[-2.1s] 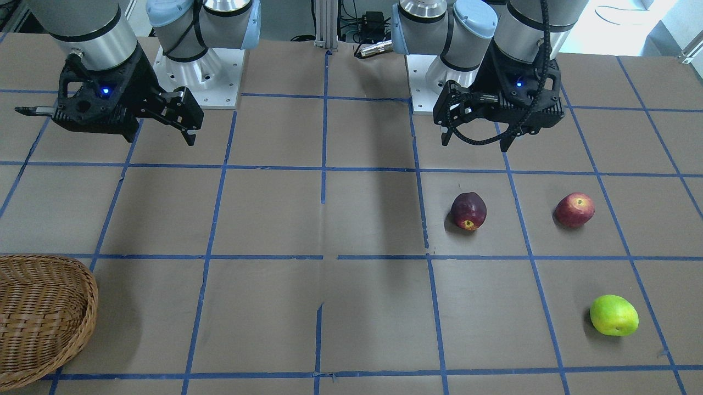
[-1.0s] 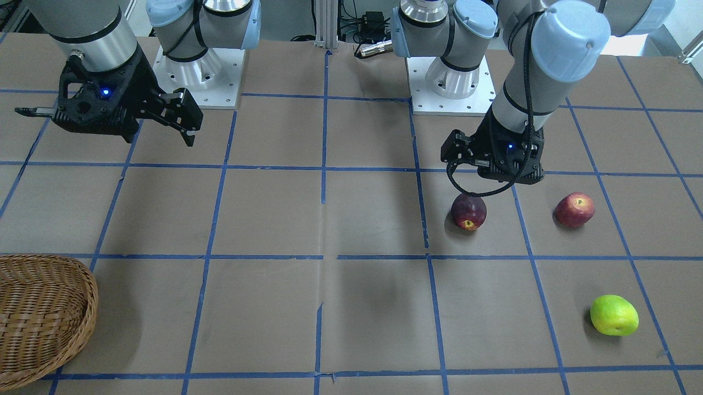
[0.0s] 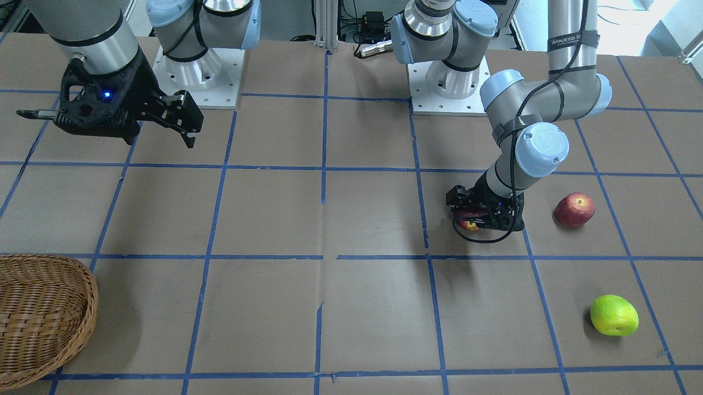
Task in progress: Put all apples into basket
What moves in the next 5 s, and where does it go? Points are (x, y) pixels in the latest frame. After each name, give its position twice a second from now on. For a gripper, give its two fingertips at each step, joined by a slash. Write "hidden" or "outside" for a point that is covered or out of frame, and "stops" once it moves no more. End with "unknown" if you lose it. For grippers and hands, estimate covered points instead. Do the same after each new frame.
dark purple apple: (468, 213) (423, 217) (380, 223) (351, 235) (323, 247) (319, 255) (319, 262) (319, 270) stops
red apple: (573, 210) (573, 210) (573, 210) (573, 210) (573, 210) (573, 210) (573, 210) (573, 210) (573, 210) (573, 210) (550, 207)
robot's left gripper: (488, 211)/(453, 208) (475, 216)/(444, 215) (395, 218)/(362, 222) (343, 222)/(310, 227) (342, 228)/(302, 231) (389, 222)/(344, 221) (511, 207)/(467, 201) (603, 204)/(560, 193) (607, 214)/(569, 205) (589, 216)/(554, 207) (584, 216)/(553, 208)
robot's right gripper: (191, 146)/(137, 143) (191, 146)/(137, 144) (191, 146)/(137, 144) (192, 146)/(138, 144) (192, 147)/(138, 144) (192, 148)/(139, 145) (200, 167)/(150, 162) (250, 213)/(205, 201) (299, 241)/(259, 225) (321, 260)/(284, 242) (332, 276)/(296, 257)

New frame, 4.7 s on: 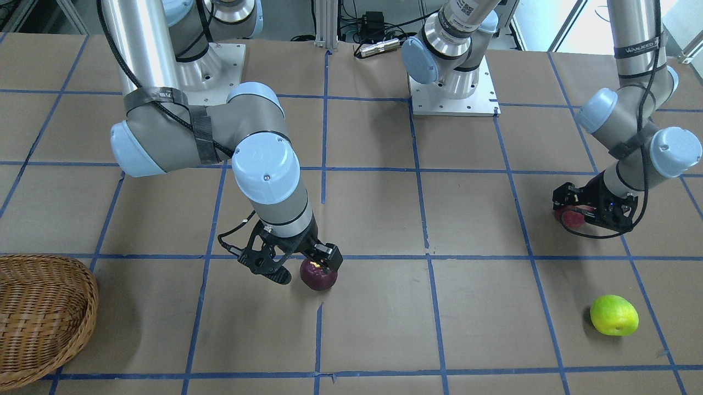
dark purple apple: (319, 271) (319, 271) (319, 271) (289, 268) (233, 263) (197, 260) hidden hidden hidden hidden hidden
red apple: (573, 210) (539, 206) (504, 202) (456, 207) (396, 220) (350, 231) (334, 236) (317, 242) stops
robot's left gripper: (587, 216)/(554, 207) (577, 213)/(546, 205) (532, 202)/(498, 198) (465, 204)/(431, 206) (406, 215)/(373, 219) (359, 233)/(326, 235) (331, 240)/(298, 241) (346, 239)/(305, 239) (405, 232)/(361, 229) (532, 257)/(486, 254) (603, 294)/(556, 290)
robot's right gripper: (327, 267)/(290, 249) (331, 273)/(295, 254) (331, 273)/(296, 255) (333, 272)/(303, 257) (306, 272)/(274, 256) (176, 264)/(138, 248) (52, 270)/(7, 260) outside outside outside outside

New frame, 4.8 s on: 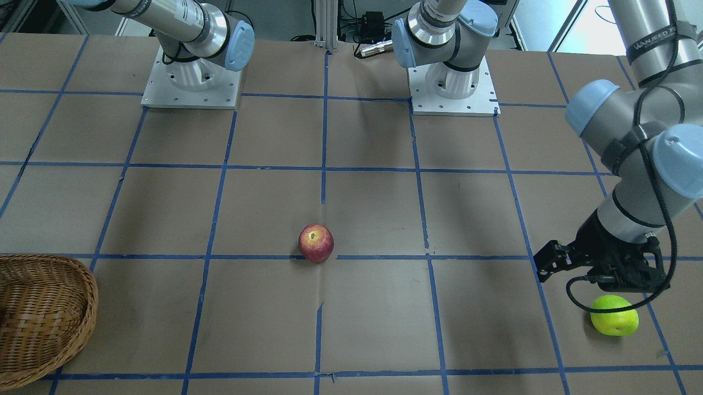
red apple: (315, 242) (315, 242) (315, 242) (315, 242) (315, 242) (315, 242) (302, 244) (245, 251) (189, 257) (95, 270) (36, 285)
green apple: (614, 315) (615, 316) (615, 316) (616, 317) (576, 299) (536, 280) (489, 263) (422, 251) (355, 240) (330, 242) (322, 244)
robot's left gripper: (586, 279)/(540, 278) (626, 306)/(580, 298) (640, 315)/(595, 305) (636, 320)/(593, 311) (629, 316)/(589, 306) (581, 288)/(541, 280) (505, 257)/(466, 254) (436, 234)/(399, 232) (372, 233)/(337, 231) (344, 243)/(308, 240) (346, 243)/(304, 239)
robot's right gripper: outside (61, 278)/(10, 271) (192, 265)/(146, 252) (285, 253)/(245, 235) (323, 250)/(286, 235) (330, 248)/(295, 234) (333, 249)/(302, 237) (320, 257)/(291, 245) (224, 264)/(192, 251) (110, 275)/(73, 266) (40, 290)/outside

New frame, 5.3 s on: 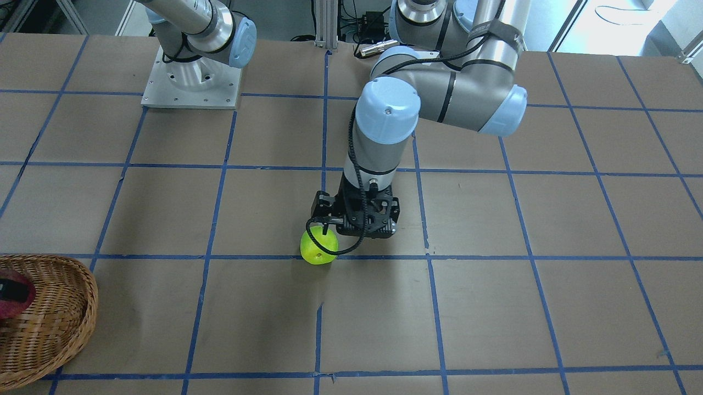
robot's left gripper: (370, 235)/(326, 232) (453, 204)/(406, 203) (507, 150)/(457, 150) (495, 139)/(443, 137) (488, 141)/(435, 138) stops
robot's right gripper: (28, 297)/outside (33, 302)/outside (35, 303)/outside (37, 288)/outside (119, 268)/(69, 267) (228, 252)/(178, 256) (305, 248)/(261, 253) (333, 241)/(293, 247) (336, 243)/(296, 249) (339, 246)/(301, 253) (335, 251)/(301, 257)

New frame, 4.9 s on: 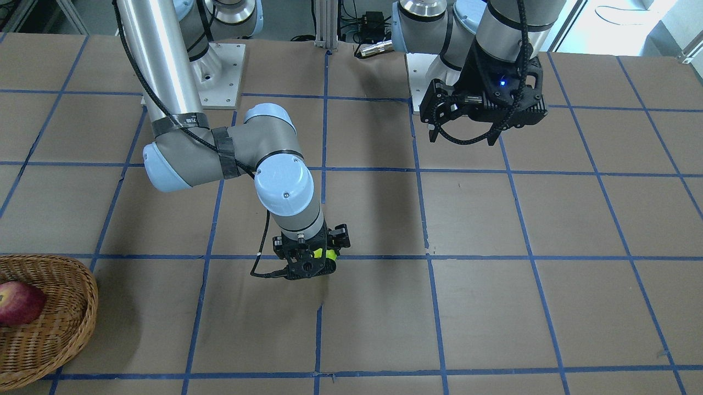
green apple: (320, 247) (234, 262) (148, 273) (61, 280) (42, 286) (49, 292) (57, 297) stops
robot's right gripper: (336, 251)/(302, 257) (289, 268)/(250, 270) (147, 283)/(104, 280) (63, 289)/(17, 289) (62, 302)/(18, 303) (69, 306)/(19, 307) (65, 291)/(14, 292) (93, 241)/(38, 238) (180, 184)/(126, 176) (191, 161)/(138, 157) (187, 154)/(134, 150)

